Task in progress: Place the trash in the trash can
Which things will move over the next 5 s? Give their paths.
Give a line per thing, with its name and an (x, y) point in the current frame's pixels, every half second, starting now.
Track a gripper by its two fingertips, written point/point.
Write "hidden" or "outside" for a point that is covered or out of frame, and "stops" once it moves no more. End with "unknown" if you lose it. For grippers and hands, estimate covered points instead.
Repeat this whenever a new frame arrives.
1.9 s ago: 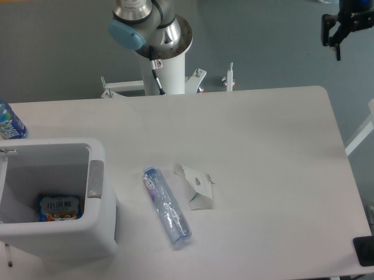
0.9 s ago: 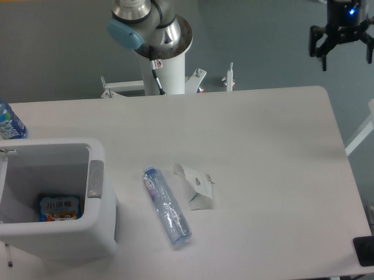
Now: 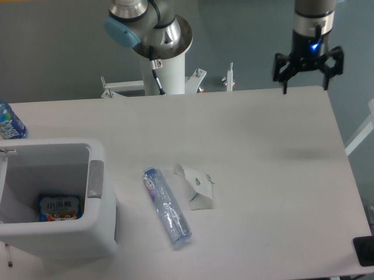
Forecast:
white crumpled wrapper: (197, 186) (197, 186) (197, 186) (197, 186) (197, 186) (197, 186) (199, 185) (214, 182) (239, 176) (264, 170) (288, 155)
gripper: (320, 98)/(283, 103) (284, 129)/(249, 133) (247, 160)/(214, 167) (227, 180)/(195, 187) (215, 195)/(184, 202) (210, 197)/(179, 205) (208, 196)/(193, 201) (204, 197)/(204, 197) (237, 184)/(237, 184) (283, 179)/(283, 179) (311, 160)/(311, 160)

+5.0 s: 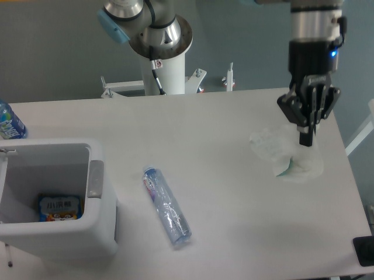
white crumpled wrapper: (288, 155) (244, 145) (142, 158) (64, 175) (44, 190) (75, 201) stops
gripper: (311, 160)/(311, 160) (268, 151)/(268, 151) (156, 176)/(156, 176) (72, 188)/(72, 188) (67, 208)/(29, 202) (98, 205)/(44, 200) (201, 200)/(157, 207) (244, 209)/(213, 224) (236, 219)/(208, 235) (214, 229)/(184, 243) (195, 230)/(165, 242)

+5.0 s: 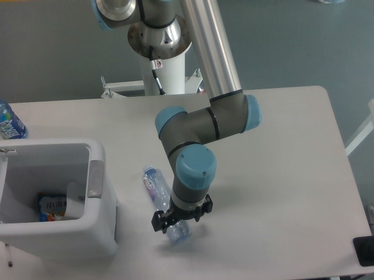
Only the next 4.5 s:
white crumpled wrapper: (75, 201) (75, 201) (75, 201) (75, 201) (75, 201) (75, 201) (75, 201) (71, 201) (63, 201) (61, 202)
clear plastic bottle: (167, 206) (167, 206) (167, 205) (179, 209) (192, 213) (160, 208) (80, 198) (48, 202) (63, 211) (57, 210)
gripper: (195, 230)/(165, 242) (193, 229)/(165, 241) (185, 233)/(169, 240) (201, 238)/(183, 244) (235, 262)/(210, 268) (200, 239)/(165, 241) (82, 241)/(44, 236) (66, 232)/(2, 221) (138, 230)/(78, 227) (305, 194)/(250, 205)

